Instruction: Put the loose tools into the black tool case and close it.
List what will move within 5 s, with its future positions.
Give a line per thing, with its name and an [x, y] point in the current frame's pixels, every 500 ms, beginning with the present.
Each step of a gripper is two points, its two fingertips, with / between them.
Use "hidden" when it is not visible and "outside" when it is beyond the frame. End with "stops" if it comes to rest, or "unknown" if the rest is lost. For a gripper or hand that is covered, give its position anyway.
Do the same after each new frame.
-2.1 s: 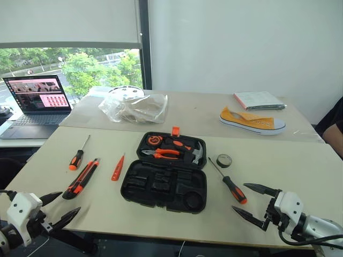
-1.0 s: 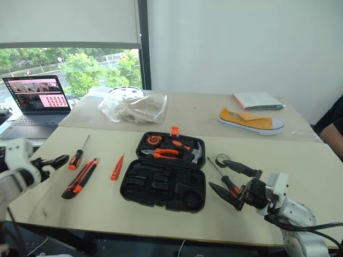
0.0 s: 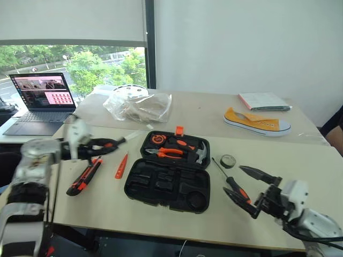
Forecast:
black and orange screwdriver: [124, 139] [161, 160] [165, 167] [166, 168] stops
black and orange screwdriver: [229, 182] [229, 182] [229, 182] [229, 182] [229, 182] [229, 182] [229, 182] [229, 182] [233, 181] [223, 174] [190, 167]
left gripper: [117, 141]/[118, 147] [152, 156]/[151, 163] [156, 163]/[154, 168] [159, 165]/[157, 169] [161, 165]/[160, 169] [164, 166]/[163, 169] [154, 169]/[154, 176] [122, 173]/[126, 191] [115, 174]/[121, 197] [115, 174]/[121, 197] [111, 176]/[119, 197]
right gripper: [239, 167]/[223, 187] [254, 167]/[235, 186] [254, 171]/[234, 189] [253, 170]/[232, 189] [251, 170]/[231, 189] [249, 171]/[229, 190] [249, 175]/[230, 192] [249, 181]/[231, 196] [246, 184]/[233, 193] [230, 176]/[224, 182] [198, 166]/[194, 175]

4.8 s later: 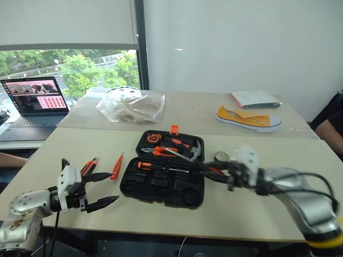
black and orange screwdriver: [197, 163] [179, 172] [178, 173] [179, 175] [177, 177] [175, 177] [175, 177] [178, 177] stops
left gripper: [113, 175]/[120, 197] [110, 177]/[118, 199] [109, 177]/[118, 199] [109, 176]/[118, 197] [108, 174]/[118, 195] [107, 174]/[117, 194] [100, 179]/[112, 198] [59, 194]/[79, 206] [72, 173]/[93, 177] [110, 168]/[117, 169] [123, 165]/[127, 166]
right gripper: [205, 164]/[200, 172] [188, 169]/[185, 179] [188, 171]/[185, 180] [189, 171]/[187, 183] [183, 173]/[182, 181] [176, 176]/[176, 178] [175, 175]/[175, 177] [198, 166]/[197, 185] [214, 162]/[208, 185] [217, 159]/[208, 183] [216, 157]/[206, 181]

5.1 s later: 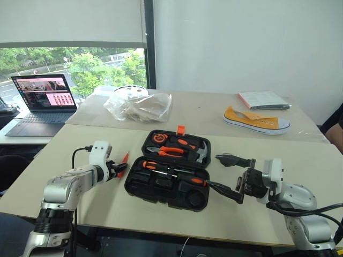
orange voltage tester pen: [123, 165] [118, 154] [136, 164] [153, 175] [153, 175] [152, 176] [155, 176] [156, 177] [153, 177] stops
left gripper: [124, 165]/[128, 165] [117, 154]/[121, 156] [133, 162]/[134, 167] [150, 170]/[147, 178] [151, 169]/[148, 181] [152, 168]/[150, 184] [151, 162]/[151, 179] [159, 172]/[158, 178] stops
right gripper: [215, 156]/[205, 180] [223, 163]/[215, 188] [226, 167]/[217, 192] [229, 170]/[219, 197] [228, 170]/[218, 196] [227, 169]/[217, 196] [226, 169]/[215, 195] [225, 169]/[215, 195] [223, 170]/[213, 195] [222, 169]/[211, 194] [220, 168]/[210, 193]

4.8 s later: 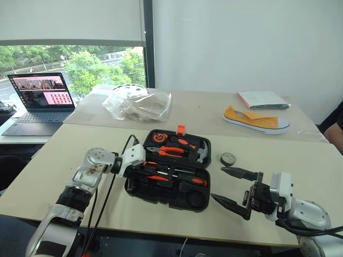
orange and black utility knife: hidden hidden hidden hidden [82, 178] [97, 181] [121, 185] [146, 189] [155, 188] [157, 192] [158, 192]
left gripper: [158, 172]/[156, 175] [158, 175]/[156, 178] [149, 168]/[148, 171] [107, 169]/[116, 172] [65, 169]/[84, 173] [83, 170]/[96, 177] [113, 175]/[118, 185] [143, 180]/[139, 193] [153, 181]/[148, 193] [151, 164]/[142, 178] [155, 175]/[152, 180]
right gripper: [220, 168]/[210, 193] [220, 168]/[210, 193] [220, 168]/[210, 193] [214, 169]/[205, 195] [208, 169]/[200, 196] [209, 172]/[202, 199] [216, 178]/[208, 205] [223, 184]/[214, 211] [225, 184]/[215, 211] [224, 182]/[215, 210] [223, 180]/[214, 206]

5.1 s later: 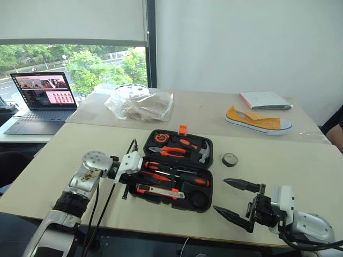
roll of black tape: [227, 160] [227, 160] [227, 160] [227, 160] [227, 160] [229, 158] [198, 183] [197, 194] [198, 195] [198, 198] [199, 199]
left gripper: [156, 178]/[154, 182] [160, 181]/[158, 184] [160, 182]/[159, 186] [135, 163]/[140, 180] [133, 159]/[137, 180] [135, 163]/[138, 185] [140, 176]/[142, 203] [144, 181]/[143, 209] [141, 179]/[140, 204] [130, 156]/[133, 164] [134, 160]/[135, 164]
right gripper: [223, 179]/[213, 206] [223, 179]/[213, 205] [230, 179]/[218, 203] [258, 185]/[243, 205] [232, 149]/[225, 166] [226, 157]/[223, 163] [198, 186]/[195, 194] [198, 198]/[195, 205] [192, 192]/[196, 206] [206, 168]/[206, 172] [205, 165]/[205, 168]

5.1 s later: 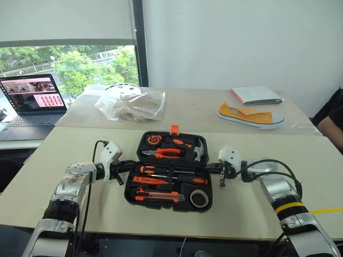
orange voltage tester pen: [152, 181] [152, 189] [152, 189] [153, 187] [154, 184] [155, 181] [154, 184] hidden hidden hidden hidden
orange and black utility knife: [158, 196] [159, 205] [159, 205] [160, 202] [162, 197] [163, 195] [161, 198] hidden hidden hidden hidden
roll of black tape: [199, 199] [202, 206] [202, 206] [203, 202] [204, 196] [205, 193] [203, 198] hidden hidden hidden hidden
black plastic tool case: [170, 172] [171, 179] [171, 179] [172, 176] [173, 170] [173, 164] [175, 178] [178, 193] [178, 193] [175, 180] [177, 179]
left gripper: [136, 162]/[136, 165] [133, 171]/[134, 175] [124, 152]/[134, 156] [131, 150]/[139, 153] [134, 149]/[140, 152] [134, 147]/[139, 150] [128, 162]/[129, 169] [126, 175]/[128, 184] [138, 170]/[137, 172] [134, 173]/[133, 177] [154, 145]/[154, 148]
right gripper: [204, 165]/[204, 169] [206, 173]/[206, 177] [217, 150]/[207, 156] [212, 147]/[204, 152] [209, 148]/[204, 152] [210, 146]/[206, 150] [219, 161]/[218, 171] [224, 183]/[223, 199] [217, 218]/[217, 220] [203, 191]/[202, 193] [206, 208]/[206, 211]

